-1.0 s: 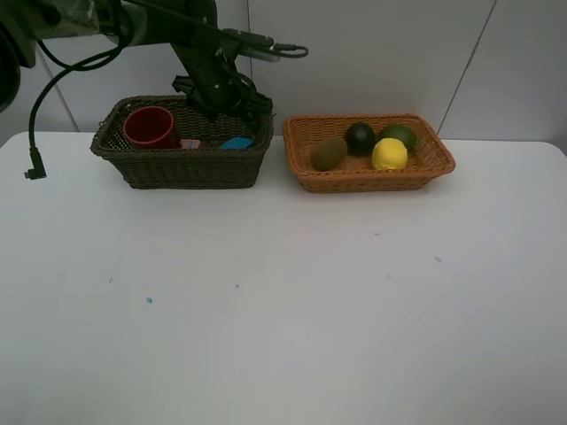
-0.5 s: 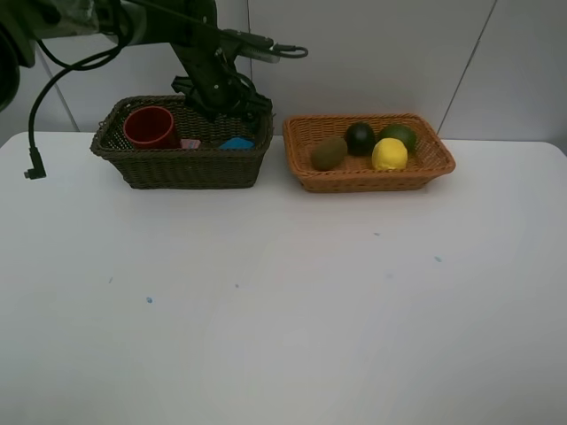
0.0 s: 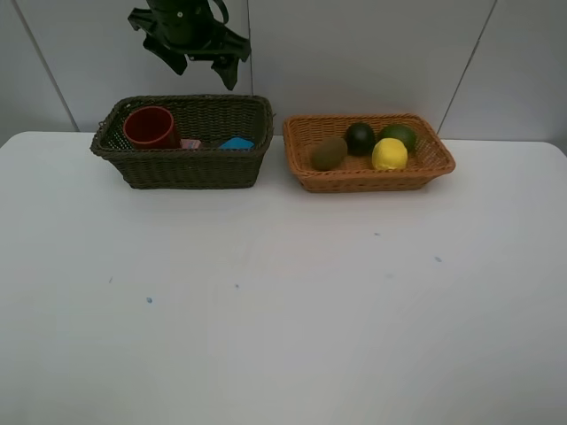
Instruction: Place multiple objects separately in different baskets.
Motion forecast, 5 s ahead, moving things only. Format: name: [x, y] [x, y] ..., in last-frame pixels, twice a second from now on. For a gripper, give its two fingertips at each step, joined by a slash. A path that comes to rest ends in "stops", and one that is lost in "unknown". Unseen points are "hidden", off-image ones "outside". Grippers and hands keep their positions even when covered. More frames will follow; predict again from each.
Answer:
gripper: [180, 74]/[230, 89] [151, 0]/[201, 8] outside outside outside outside outside outside outside outside outside

